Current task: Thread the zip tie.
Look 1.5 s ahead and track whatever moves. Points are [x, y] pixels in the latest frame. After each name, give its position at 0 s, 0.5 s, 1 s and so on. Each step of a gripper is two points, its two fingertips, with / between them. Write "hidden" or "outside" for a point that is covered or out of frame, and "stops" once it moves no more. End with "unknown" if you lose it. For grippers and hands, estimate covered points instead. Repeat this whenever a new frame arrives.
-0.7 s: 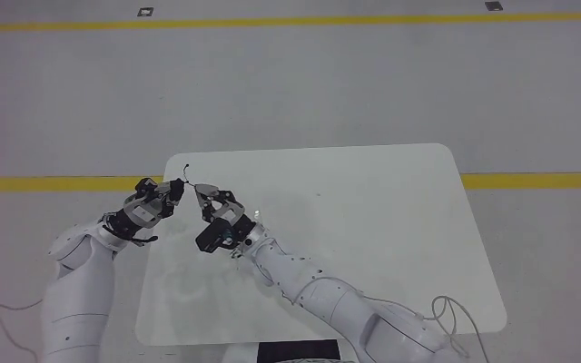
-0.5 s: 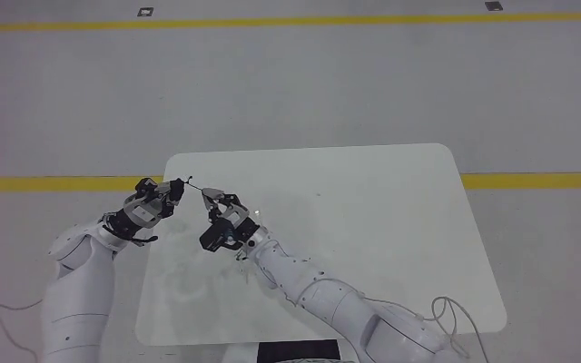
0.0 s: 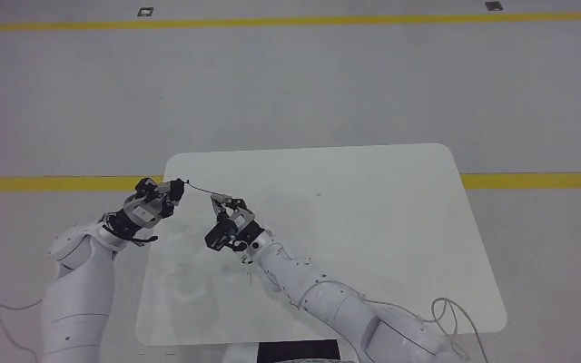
robot's right gripper: [212, 193]/[213, 193] [235, 192]/[279, 163] [239, 195]/[289, 160] [290, 180]/[326, 154]

